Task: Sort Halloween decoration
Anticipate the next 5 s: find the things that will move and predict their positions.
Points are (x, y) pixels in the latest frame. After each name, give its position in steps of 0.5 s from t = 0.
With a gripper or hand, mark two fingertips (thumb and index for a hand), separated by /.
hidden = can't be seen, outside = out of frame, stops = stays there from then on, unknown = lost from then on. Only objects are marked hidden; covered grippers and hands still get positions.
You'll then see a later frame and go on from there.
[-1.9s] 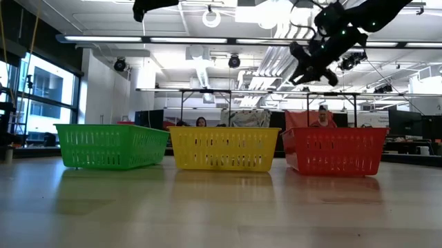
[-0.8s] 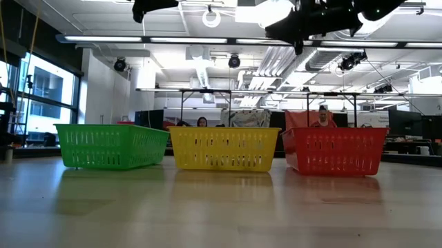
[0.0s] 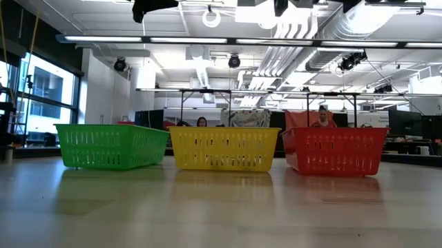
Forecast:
robot's right gripper: outside outside outside outside outside (227, 0)/(227, 6) (227, 69)/(228, 72) (243, 114)/(243, 116) (246, 142)/(246, 143) (248, 154)/(248, 155) (249, 162)/(249, 162)

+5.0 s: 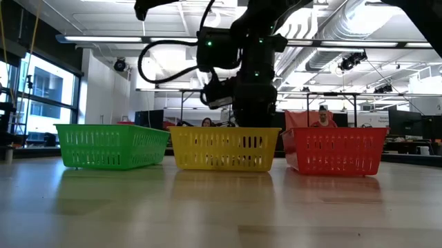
robot's right gripper: (249, 162)/(249, 162) (248, 168)/(248, 168) (249, 168)/(249, 169) (249, 167)/(250, 169) (248, 159)/(249, 162) (238, 146)/(238, 150) (219, 75)/(220, 83) outside/(220, 8) outside outside outside

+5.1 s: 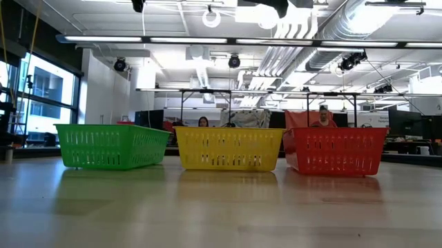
hand on the left: outside outside outside outside outside outside outside (344, 41)/(345, 36) (329, 54)/(330, 49) (306, 65)/(307, 60) (291, 62)/(294, 56)
robot's left gripper: outside outside outside outside outside outside outside (173, 6)/outside stops
robot's right gripper: outside outside/(242, 2) (262, 41)/(273, 50) (300, 86)/(314, 87) (326, 122)/(340, 122) (337, 149)/(353, 151) (336, 157)/(353, 160) (333, 160)/(349, 163) (337, 163)/(350, 166) (339, 165)/(344, 166) (335, 160)/(341, 162)

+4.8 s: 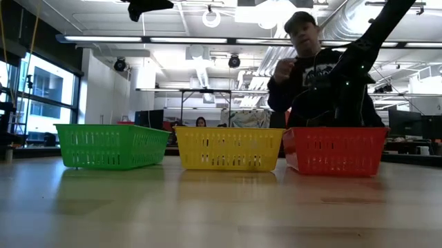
hand on the left: (293, 65)/(296, 61) (287, 56)/(292, 50) (282, 54)/(287, 55) (283, 46)/(288, 49) (289, 75)/(297, 76) (296, 113)/(307, 112) (301, 127)/(315, 126) (304, 127)/(318, 125) outside outside outside
robot's left gripper: (173, 6)/outside (173, 4)/outside (174, 4)/outside outside stops
robot's right gripper: (336, 164)/(342, 165) (329, 155)/(335, 156) (283, 109)/(287, 112) (263, 29)/(263, 34) outside outside outside (227, 0)/(226, 6) (209, 59)/(208, 65) (234, 67)/(233, 72) (282, 54)/(280, 58)

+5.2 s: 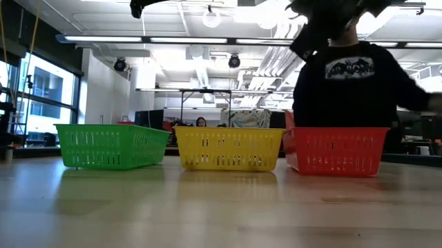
robot's left gripper: outside outside outside (165, 3)/outside (152, 20)/(152, 19) (141, 41)/(141, 41) (129, 45)/(129, 45) (126, 68)/(126, 68) stops
robot's right gripper: (292, 50)/(292, 50) outside outside outside outside outside outside outside (339, 7)/(339, 7) (353, 32)/(353, 32) (350, 69)/(350, 69)

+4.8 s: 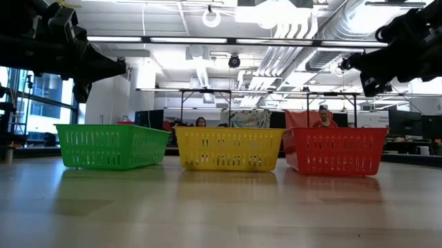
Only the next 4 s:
robot's left gripper: (126, 71)/(126, 71) (126, 71)/(126, 71) (122, 51)/(122, 51) (120, 46)/(120, 45) (121, 51)/(121, 51) stops

